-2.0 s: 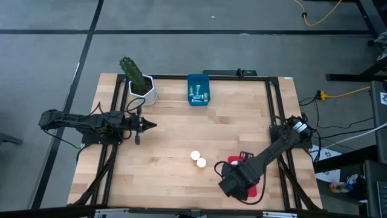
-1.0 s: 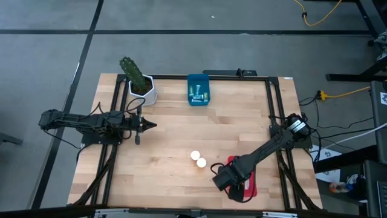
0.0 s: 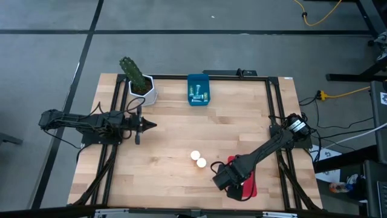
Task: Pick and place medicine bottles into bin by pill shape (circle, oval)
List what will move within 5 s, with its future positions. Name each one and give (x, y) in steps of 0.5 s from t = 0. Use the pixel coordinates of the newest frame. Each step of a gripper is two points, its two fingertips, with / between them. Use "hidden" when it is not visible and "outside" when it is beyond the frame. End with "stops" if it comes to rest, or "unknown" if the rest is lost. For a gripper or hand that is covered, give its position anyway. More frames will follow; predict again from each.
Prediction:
amber pill bottle with white cap: (201, 163) (201, 163) (201, 163) (201, 163) (201, 163) (200, 163) (199, 162) (198, 162) (198, 159) (198, 157) (199, 154)
amber pill bottle with white cap: (195, 156) (195, 156) (195, 156) (195, 156) (195, 156) (195, 155) (194, 155) (194, 154) (194, 151) (194, 149) (194, 146)
robot's right gripper: (237, 187)/(239, 176) (239, 188)/(241, 178) (240, 186)/(243, 176) (220, 169)/(221, 157) (214, 165)/(216, 155) (208, 168)/(210, 158) (203, 167)/(205, 157) (199, 168)/(201, 158) (196, 163)/(200, 154) (198, 160)/(203, 151) (196, 158)/(200, 149)

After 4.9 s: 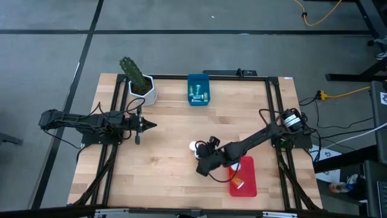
amber pill bottle with white cap: (198, 155) (199, 154) (200, 156) hidden hidden hidden hidden hidden hidden hidden (244, 167)
robot's right gripper: (196, 158)/(200, 150) (195, 156)/(199, 148) (197, 159)/(200, 152) (209, 158)/(212, 151) (234, 166)/(239, 158) (243, 181)/(249, 174) (241, 181)/(248, 173) (239, 181)/(247, 172) (214, 171)/(218, 159) (206, 148)/(211, 138) (200, 153)/(202, 143)

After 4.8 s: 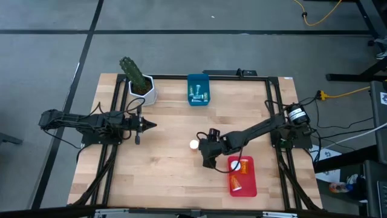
amber pill bottle with white cap: (194, 145) (194, 145) (194, 144) (194, 144) (201, 144) (222, 146) (238, 157) (245, 168) (244, 167) (242, 172) (239, 174)
robot's right gripper: (202, 154)/(204, 143) (196, 151)/(198, 141) (192, 149)/(194, 138) (191, 147)/(193, 139) (196, 149)/(198, 142) (217, 151)/(218, 143) (235, 161)/(237, 154) (244, 173)/(245, 167) (243, 172)/(244, 165) (241, 178)/(243, 171) (239, 180)/(242, 173)

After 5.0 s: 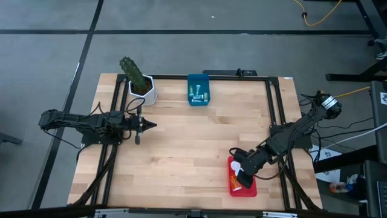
amber pill bottle with white cap: (239, 174) (241, 176) (242, 178) (243, 180) stops
robot's right gripper: (239, 180)/(242, 173) (241, 182)/(244, 176) (242, 184)/(245, 177) (245, 183)/(250, 178) (243, 182)/(249, 177) (220, 147)/(225, 140) (217, 122)/(223, 116) (231, 101)/(237, 94) (235, 109)/(237, 101) (236, 119)/(237, 110) (237, 123)/(237, 114)

